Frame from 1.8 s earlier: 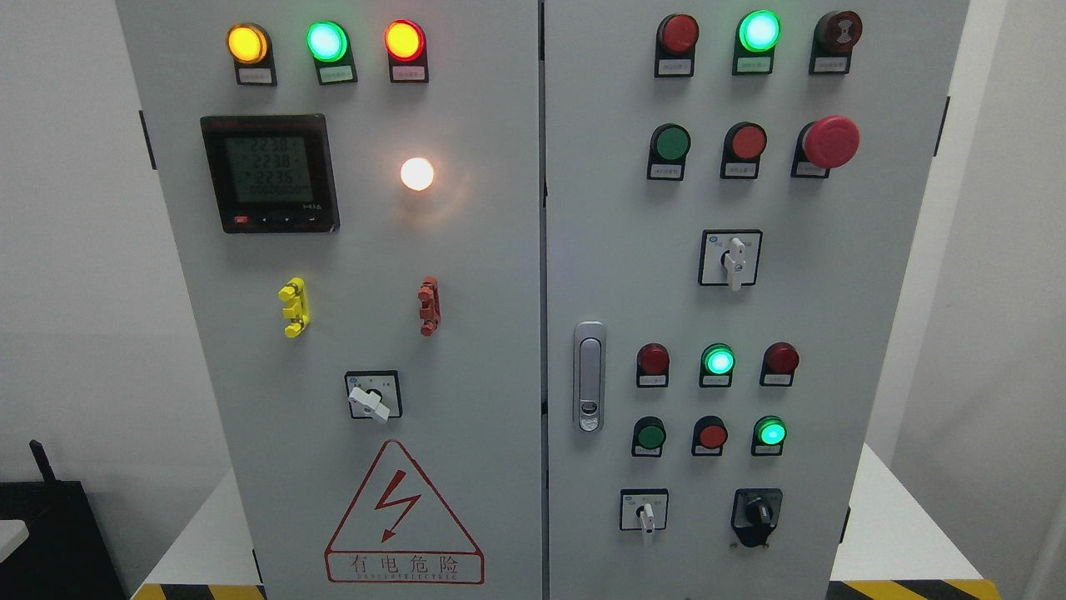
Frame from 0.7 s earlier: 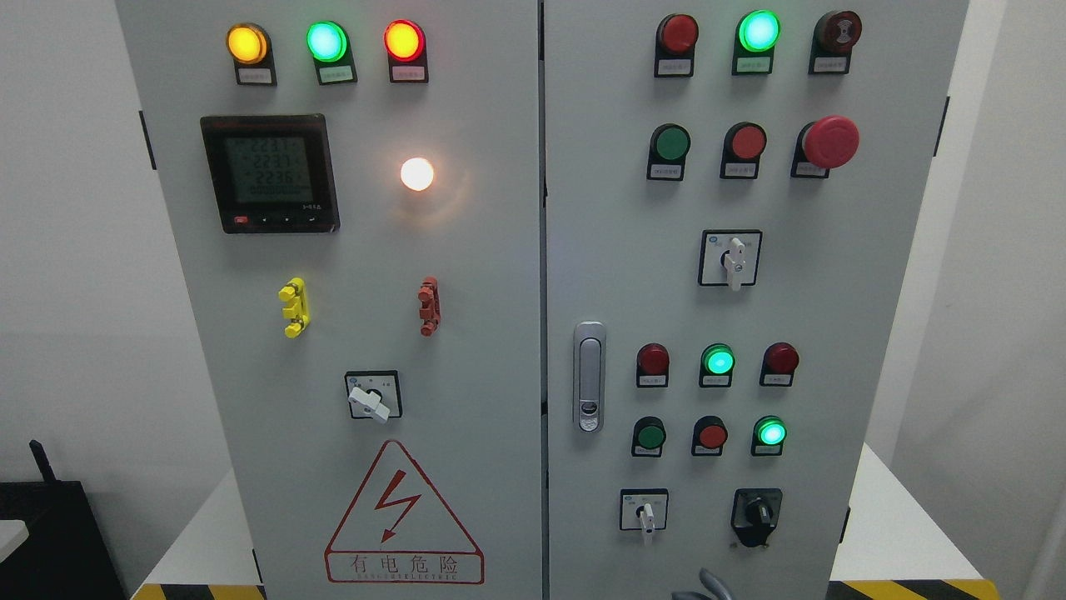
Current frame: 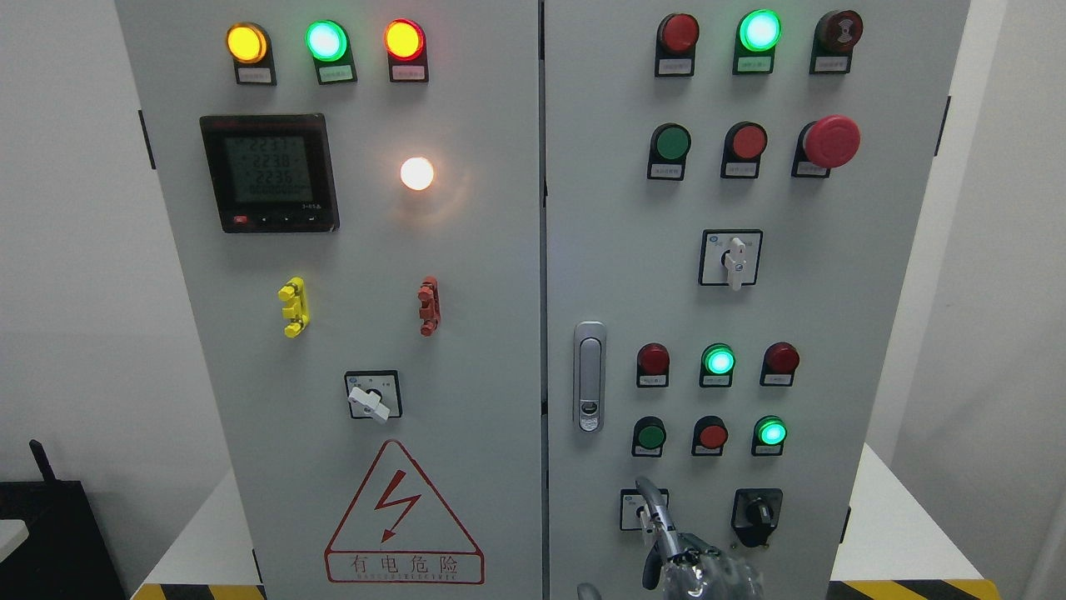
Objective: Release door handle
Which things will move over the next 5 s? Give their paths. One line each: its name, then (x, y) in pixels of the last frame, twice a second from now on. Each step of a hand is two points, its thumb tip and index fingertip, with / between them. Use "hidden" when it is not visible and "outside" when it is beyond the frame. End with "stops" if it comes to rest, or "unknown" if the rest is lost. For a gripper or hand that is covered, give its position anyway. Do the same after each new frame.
grey robot hand: (583, 587)/(640, 480) (548, 558)/(595, 453) (541, 535)/(585, 433) (543, 528)/(585, 431) stops

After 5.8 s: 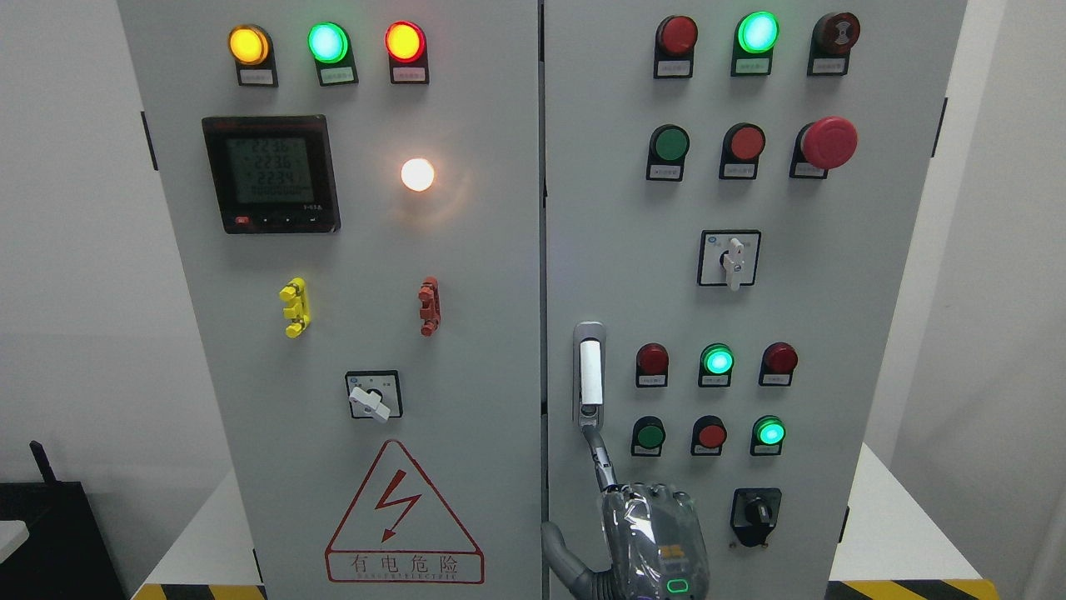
grey robot hand: (546, 525)/(588, 428) (547, 524)/(588, 427) (549, 516)/(590, 421) (551, 505)/(594, 427) (555, 488)/(600, 453) (558, 470)/(606, 479) (562, 450)/(611, 482) (562, 428)/(614, 467) (562, 411)/(617, 452) (564, 405)/(619, 446) (571, 402)/(625, 444)

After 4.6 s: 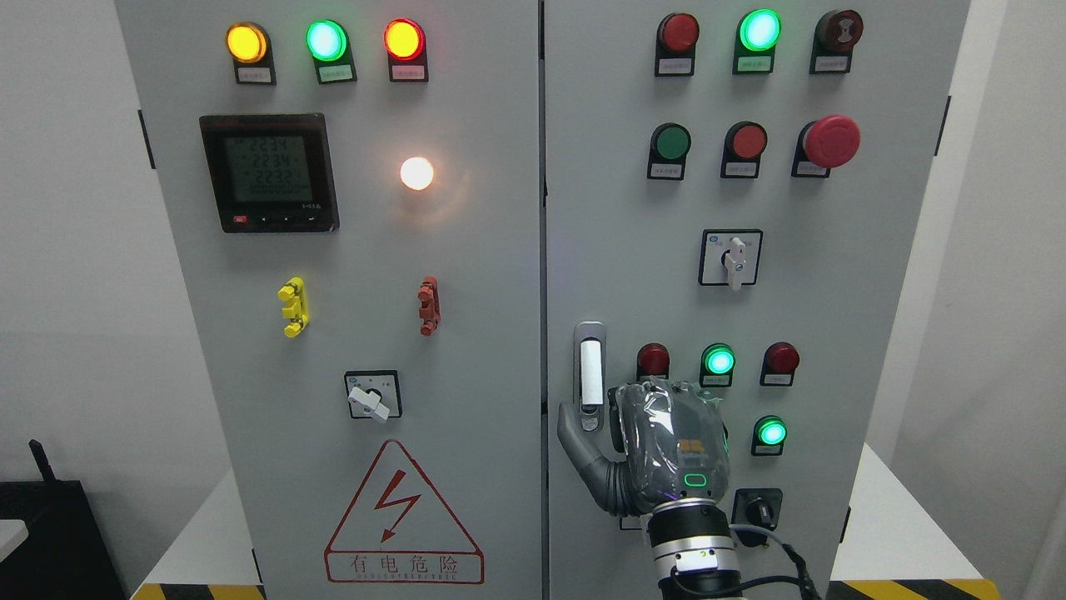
silver door handle: (591, 372) (591, 372) (594, 372) (597, 371) (602, 369) (606, 367) (608, 364) (610, 362) stops
grey robot hand: (565, 403)/(620, 445) (573, 402)/(626, 443) (581, 399)/(633, 446) (586, 398)/(640, 447) (595, 395)/(649, 444) (609, 392)/(657, 439) (618, 388)/(664, 434) (623, 383)/(669, 430) (626, 383)/(673, 427) (630, 379)/(677, 422) (636, 373)/(683, 415)

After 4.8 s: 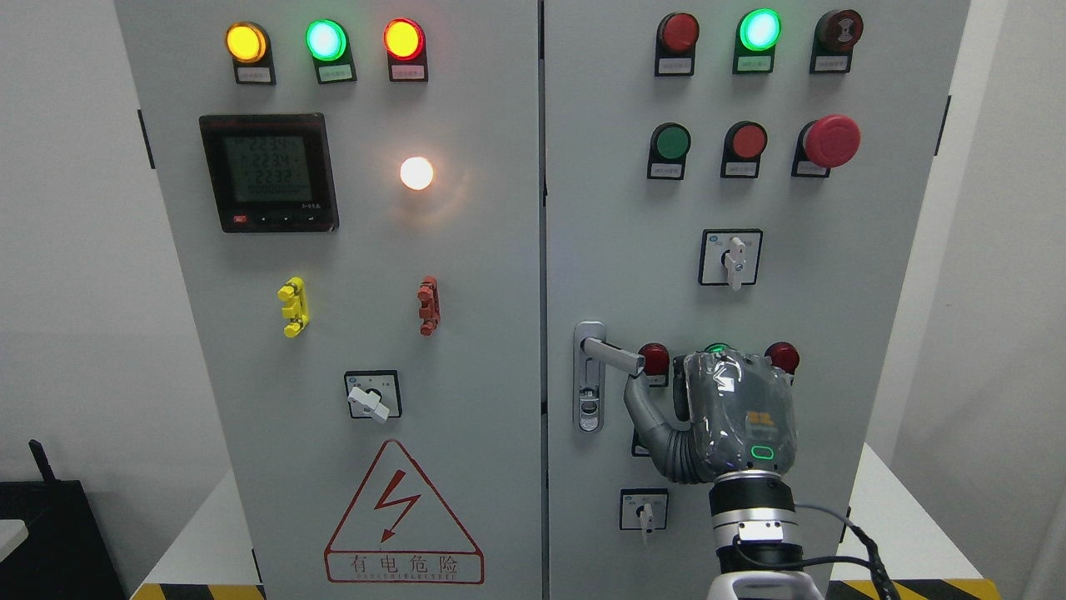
grey robot hand: (635, 375)/(681, 417) (640, 370)/(685, 413) (638, 373)/(683, 416) (638, 393)/(685, 439) (655, 427)/(697, 456) (691, 466)/(719, 438) (724, 485)/(751, 404) (740, 486)/(780, 383) (741, 485)/(781, 380) (734, 478)/(774, 371) (726, 478)/(766, 369)

